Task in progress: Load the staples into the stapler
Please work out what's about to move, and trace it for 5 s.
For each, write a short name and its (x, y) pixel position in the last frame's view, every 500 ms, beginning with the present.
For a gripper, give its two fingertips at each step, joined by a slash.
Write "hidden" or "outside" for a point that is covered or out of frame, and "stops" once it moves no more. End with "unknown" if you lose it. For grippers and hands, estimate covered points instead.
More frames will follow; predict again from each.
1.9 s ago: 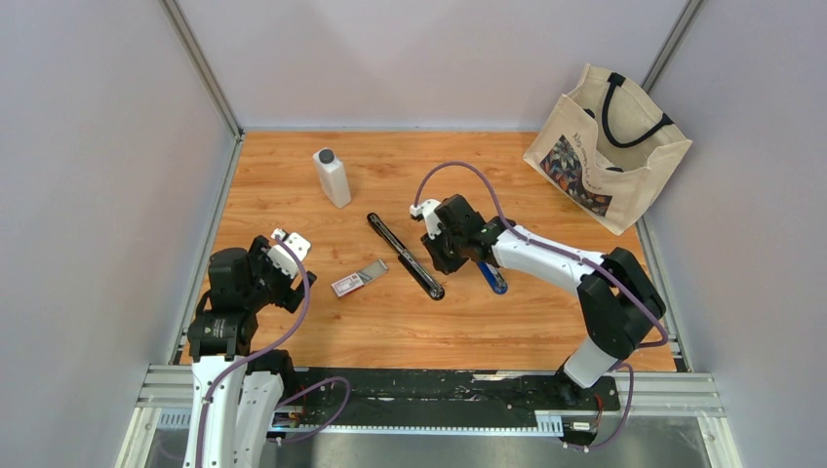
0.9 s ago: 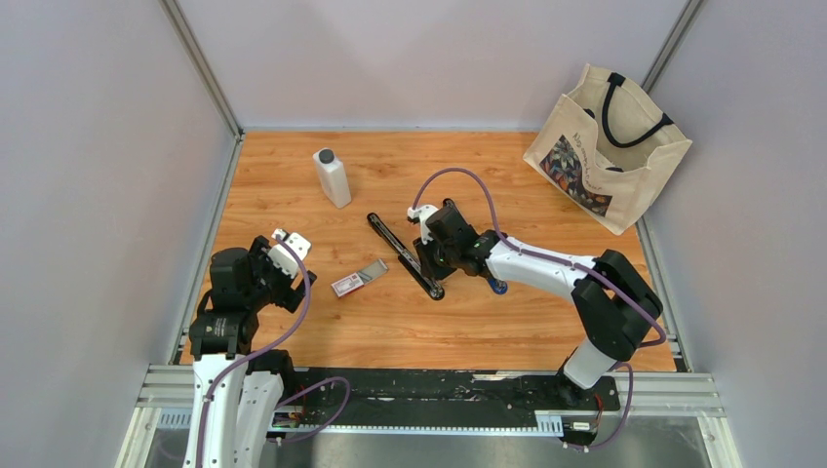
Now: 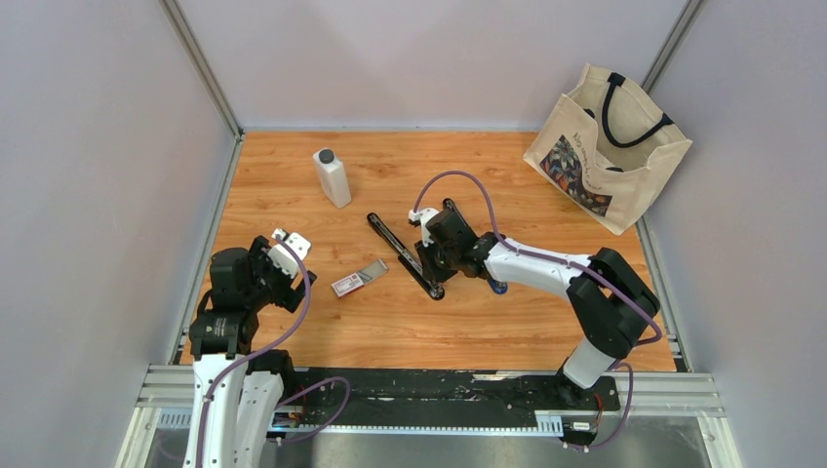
robot's left gripper: (275, 260)/(305, 281) (275, 260)/(305, 281) (275, 259)/(305, 281) (275, 259)/(305, 281) (275, 259)/(306, 281) (276, 259)/(306, 281) (277, 259)/(307, 281) (281, 260)/(310, 283) (317, 212)/(334, 241) (353, 212)/(357, 243) (364, 219)/(361, 247)
robot's right gripper: (425, 275)/(429, 273) (426, 275)/(430, 273) (425, 276)/(429, 273) (423, 277)/(431, 272) (424, 272)/(434, 260) (433, 284)/(442, 272) (435, 284)/(439, 278) (443, 282)/(445, 278) (452, 274)/(454, 270) (457, 272)/(459, 267) (461, 274)/(464, 269)

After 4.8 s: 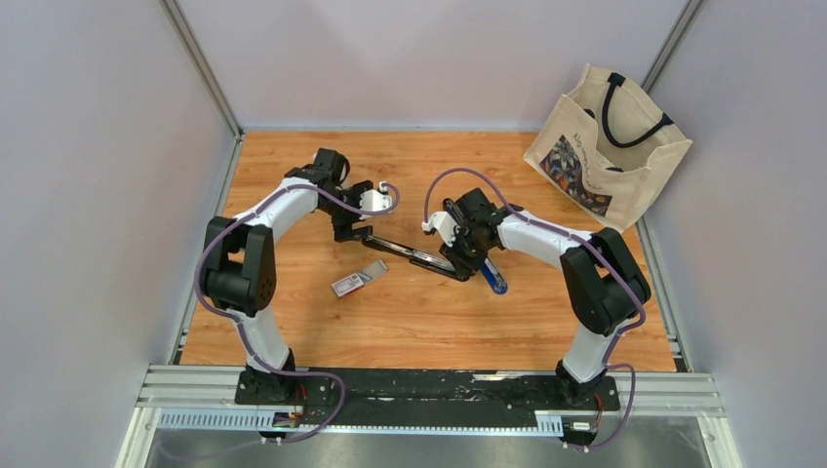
black stapler: (415, 257) (417, 257) (417, 257) (418, 257) (422, 256) (431, 256) (433, 256) (433, 256) (434, 256) (433, 259) (431, 262)
robot's left gripper: (362, 211)/(361, 240) (368, 226)/(364, 252) (370, 233)/(368, 249) (370, 236)/(369, 245) (381, 215)/(380, 225) (412, 218)/(412, 228) (415, 220)/(416, 235) (413, 228)/(414, 243) (421, 233)/(421, 243) (418, 238)/(418, 248) (411, 241)/(412, 251)

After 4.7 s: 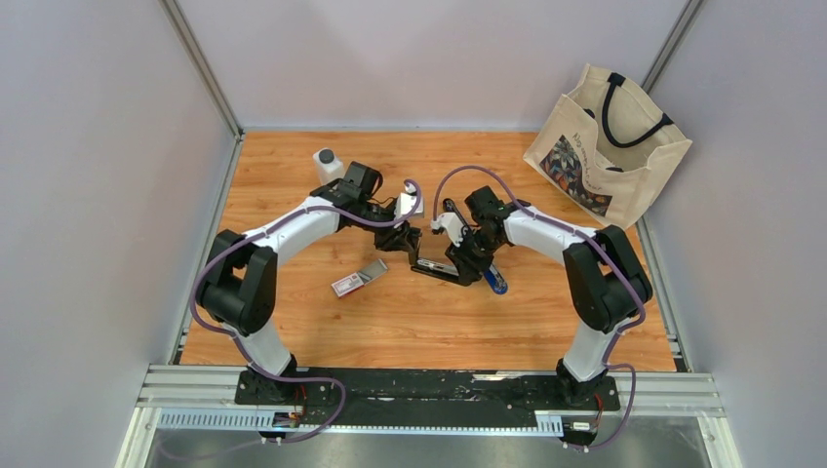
black stapler: (432, 261) (431, 263) (424, 268) (418, 275) stops
robot's left gripper: (413, 241)/(414, 251) (414, 243)/(415, 253) (426, 254)/(426, 264) (425, 269)/(425, 279) (427, 268)/(427, 277) (421, 271)/(421, 285) (421, 256)/(423, 272) (415, 217)/(419, 232) (428, 203)/(433, 217) (430, 212)/(432, 226) (426, 216)/(427, 231)
robot's right gripper: (463, 282)/(467, 274) (462, 289)/(466, 280) (459, 289)/(464, 281) (458, 288)/(464, 280) (467, 281)/(473, 271) (480, 259)/(489, 248) (481, 265)/(491, 255) (492, 281)/(501, 273) (505, 281)/(509, 277) (509, 263)/(512, 256) (507, 255)/(510, 249)

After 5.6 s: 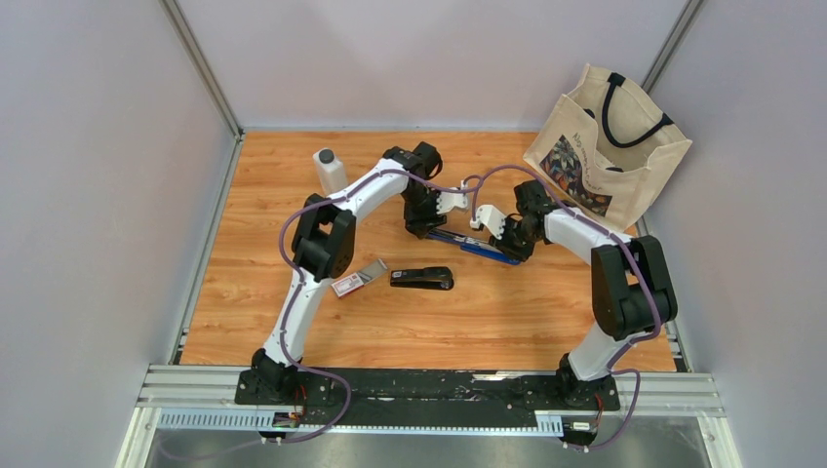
blue stapler: (470, 244) (470, 244) (472, 243) (477, 242) (481, 242) (483, 241) stops
robot's left gripper: (424, 226)/(423, 239) (423, 231)/(423, 240) (426, 224)/(425, 233) (452, 215)/(452, 222) (474, 213)/(474, 223) (446, 206)/(448, 222) (453, 219)/(454, 234) (466, 214)/(465, 229) (470, 222)/(468, 236) (469, 227)/(467, 241) (471, 219)/(470, 237)

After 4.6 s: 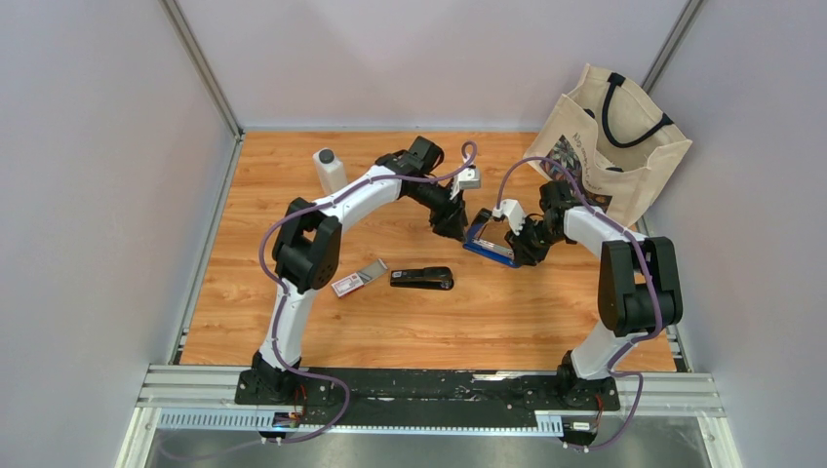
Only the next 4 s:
blue stapler: (490, 242) (490, 242) (490, 243) (479, 243) (466, 243) (463, 248) stops
robot's left gripper: (468, 226)/(468, 242) (473, 218)/(472, 236) (490, 222)/(488, 231) (489, 225)/(488, 234) (482, 237)/(482, 245) (491, 236)/(489, 253) (468, 216)/(469, 246) (277, 178)/(314, 203) (198, 212)/(254, 226)
robot's right gripper: (515, 263)/(518, 258) (516, 263)/(517, 258) (516, 263)/(518, 259) (513, 260)/(516, 255) (512, 261)/(516, 256) (536, 265)/(546, 256) (547, 252)/(580, 230) (565, 223)/(612, 210) (588, 198)/(647, 183)

